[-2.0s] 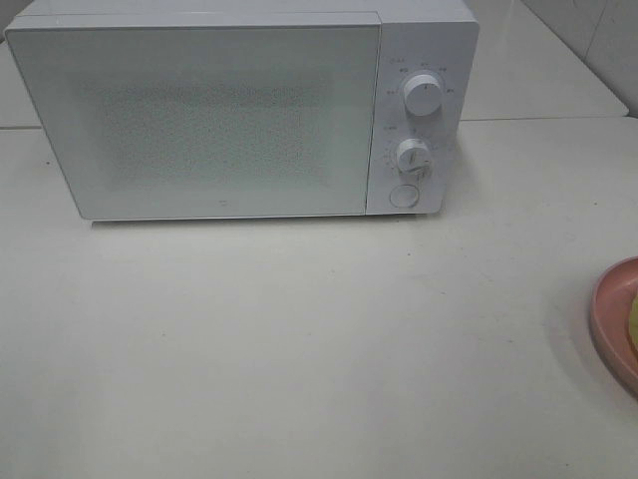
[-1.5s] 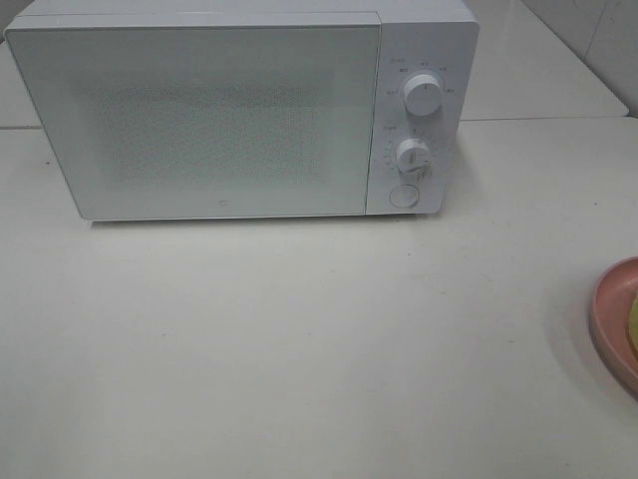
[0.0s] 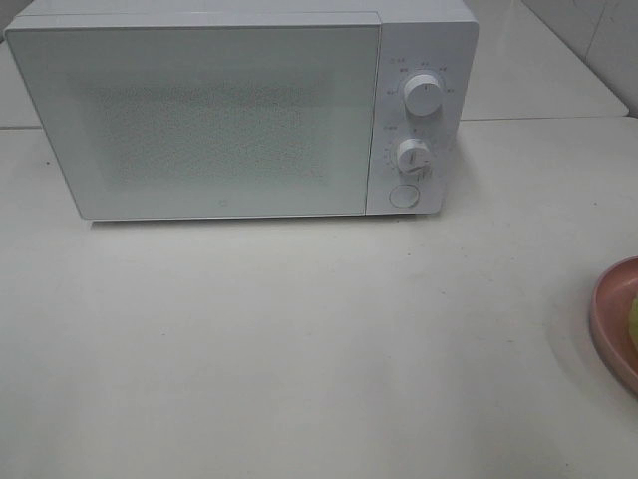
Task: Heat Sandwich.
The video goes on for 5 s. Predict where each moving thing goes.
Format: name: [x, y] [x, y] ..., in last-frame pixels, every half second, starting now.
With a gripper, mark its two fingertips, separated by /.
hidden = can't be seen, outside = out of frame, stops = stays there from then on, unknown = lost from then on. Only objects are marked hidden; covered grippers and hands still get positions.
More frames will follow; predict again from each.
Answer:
black robot gripper: outside [594, 112]/[600, 98] [542, 116]/[549, 101] [456, 203]/[467, 160] [418, 243]/[431, 196] [421, 227]/[430, 190] [445, 228]/[445, 178] [456, 225]/[455, 188] [456, 213]/[455, 207] [428, 216]/[427, 210] [400, 206]/[399, 200]

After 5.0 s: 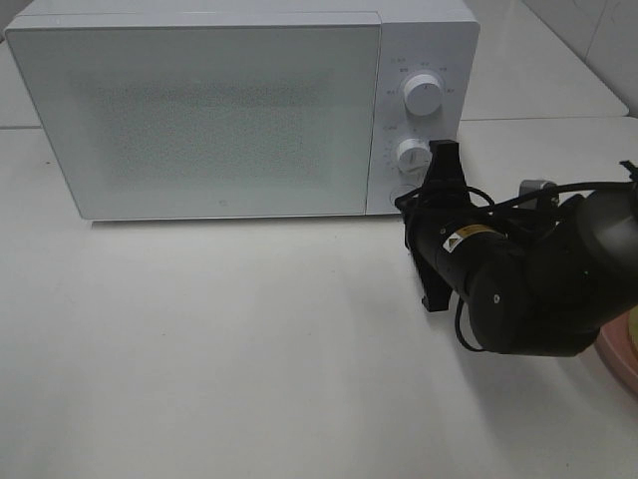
white microwave door: [204, 121] [204, 121] [204, 121] [204, 121] [204, 121] [171, 185] [104, 234] [91, 239] stops
black robot gripper: [400, 206]/[399, 200] [402, 203]/[402, 197] [403, 199]/[403, 193] [402, 198]/[402, 192] [401, 198]/[401, 192] [401, 198]/[401, 192] [402, 199]/[402, 193] [406, 206]/[406, 200] [404, 224]/[404, 218] [398, 232]/[398, 226] [420, 232]/[422, 223]

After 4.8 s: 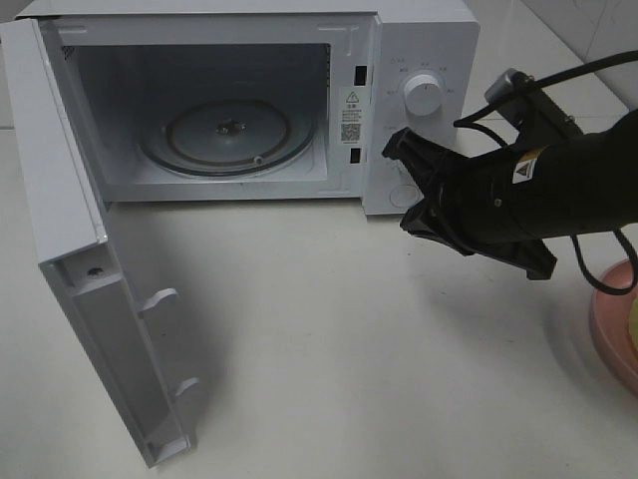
black robot gripper: [402, 228]/[404, 222] [447, 239]/[451, 226] [457, 300]/[469, 277] [544, 293]/[578, 271] [574, 309]/[616, 289] [584, 325]/[636, 307] [565, 343]/[636, 327] [566, 351]/[631, 340] [589, 351]/[620, 344] [606, 351]/[618, 345] [613, 356]/[624, 347]

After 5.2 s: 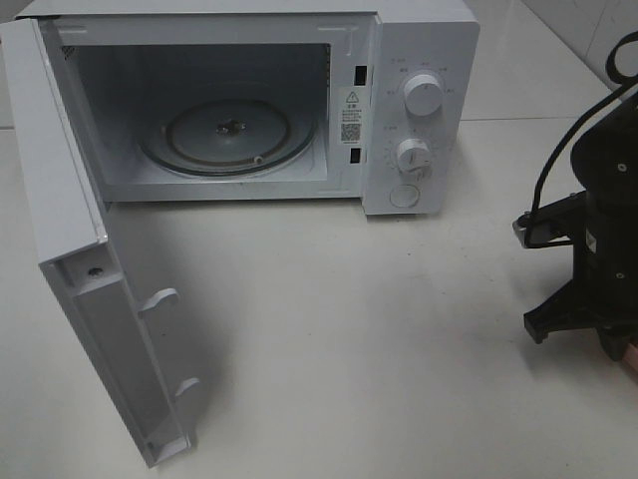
pink plate with sandwich: [636, 319] [636, 317] [636, 315] [636, 311] [610, 294] [565, 276] [510, 258] [469, 249] [429, 243] [374, 249] [351, 243]
black robot gripper: [615, 358]/[626, 348] [605, 351]/[617, 341] [602, 363]/[615, 349] [602, 344]/[610, 332] [583, 323]/[589, 310] [558, 303]/[563, 290] [533, 288]/[537, 273] [503, 275]/[506, 259] [473, 271]/[477, 255] [436, 273]/[440, 257] [418, 270]/[422, 254]

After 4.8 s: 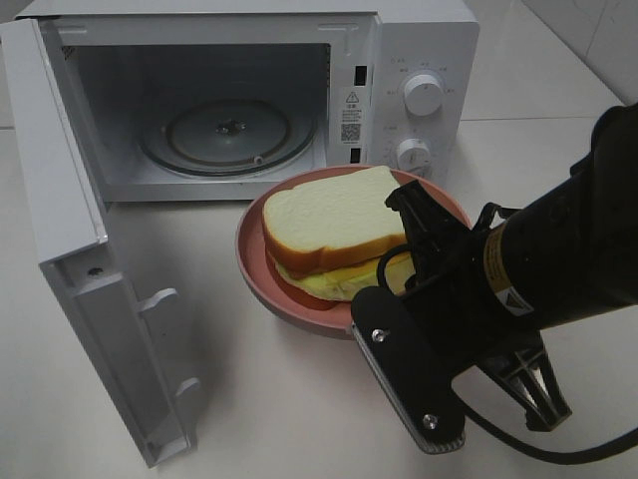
pink plate with sandwich: [354, 247] [346, 236] [333, 227] [320, 218] [302, 208] [275, 198] [248, 185] [224, 164] [219, 141] [221, 131] [226, 133]
black robot gripper: [420, 273]/[424, 257] [415, 264]/[419, 249] [399, 254]/[403, 239] [384, 244]/[388, 229] [361, 232]/[365, 218] [327, 216]/[330, 203] [291, 198]/[294, 186] [263, 177]/[266, 165] [254, 153]/[257, 142] [251, 145]/[254, 134] [250, 148]/[253, 137]

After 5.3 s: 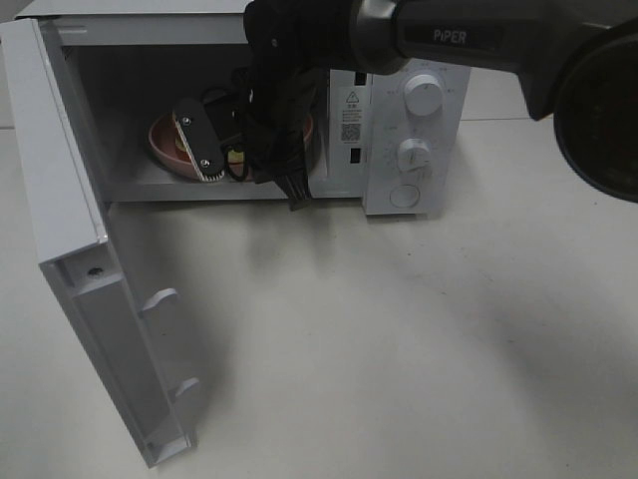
black robot gripper: [251, 153]/[254, 142] [258, 165]/[259, 138] [268, 180]/[265, 135] [289, 206]/[284, 138] [317, 223]/[316, 149] [354, 244]/[359, 167] [419, 290]/[449, 208] [513, 306]/[548, 244] outside outside outside

